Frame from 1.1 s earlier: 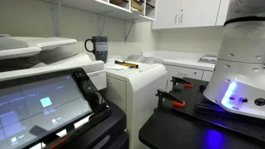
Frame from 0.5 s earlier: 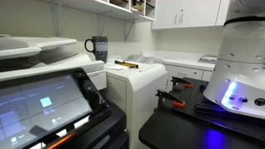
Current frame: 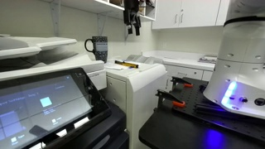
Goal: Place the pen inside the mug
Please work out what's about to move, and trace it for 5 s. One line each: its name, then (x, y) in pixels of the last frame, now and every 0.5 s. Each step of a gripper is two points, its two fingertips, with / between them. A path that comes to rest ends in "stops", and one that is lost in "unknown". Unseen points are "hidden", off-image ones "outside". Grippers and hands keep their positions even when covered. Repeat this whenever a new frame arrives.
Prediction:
yellow and black pen: (126, 64) (126, 64) (126, 64) (126, 64) (128, 60) (129, 44) (125, 33) (119, 28) (107, 23) (94, 18) (92, 14)
gripper: (137, 35)/(131, 34) (142, 53)/(135, 54) (139, 64)/(132, 66) (133, 65)/(129, 67) (134, 64)/(132, 64) (135, 43)/(132, 41) (128, 30)/(124, 28) (125, 29)/(121, 26) (108, 20)/(104, 17) (93, 13)/(91, 12) (90, 4)/(88, 4)

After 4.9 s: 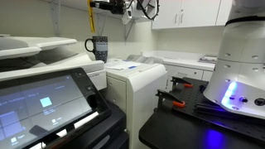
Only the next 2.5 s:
yellow and black pen: (91, 14) (94, 16) (96, 27) (98, 41) (98, 46) (98, 46)
gripper: (90, 5)/(88, 5) (92, 10)/(91, 9) (95, 24)/(94, 23) (97, 30)/(95, 29) (105, 30)/(98, 26) (120, 32)/(108, 28)

